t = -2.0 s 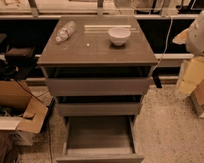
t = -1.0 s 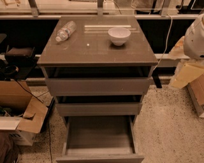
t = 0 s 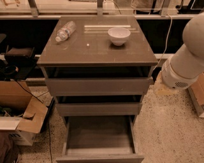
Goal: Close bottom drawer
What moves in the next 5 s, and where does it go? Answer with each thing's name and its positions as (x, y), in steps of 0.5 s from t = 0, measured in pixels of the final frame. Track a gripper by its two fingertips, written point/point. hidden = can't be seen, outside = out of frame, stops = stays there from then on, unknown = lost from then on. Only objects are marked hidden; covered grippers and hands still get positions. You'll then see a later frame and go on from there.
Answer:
robot gripper with yellow fingers: (155, 87)/(155, 92) (153, 91)/(154, 96) (149, 99)/(150, 104) (147, 108)/(148, 112) (146, 111)/(147, 115) (142, 118)/(143, 122) (139, 125)/(140, 129) (139, 131)/(141, 135) (137, 136)/(139, 139) (136, 140)/(137, 143) (135, 144)/(137, 147)

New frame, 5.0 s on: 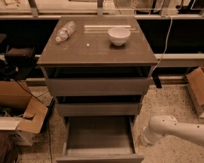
gray wooden drawer: (100, 140) (100, 140) (100, 140) (100, 140) (100, 138) (100, 137) (100, 135) (100, 130) (100, 129) (100, 126) (99, 119)
robot gripper with yellow fingers: (135, 144)/(137, 147) (131, 147)/(133, 150) (128, 152)/(130, 155) (129, 157)/(130, 160) (129, 160)/(130, 162) (129, 160)/(130, 162) (128, 158)/(130, 161) (128, 154)/(129, 158) (127, 150)/(128, 153) (126, 141)/(127, 144) (127, 131)/(127, 134)

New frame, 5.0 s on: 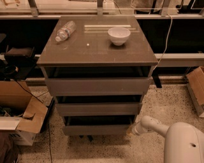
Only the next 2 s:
robot gripper with yellow fingers: (127, 131)/(127, 134) (125, 130)/(125, 133) (122, 128)/(123, 131) (122, 128)/(122, 132) (122, 126)/(121, 135)

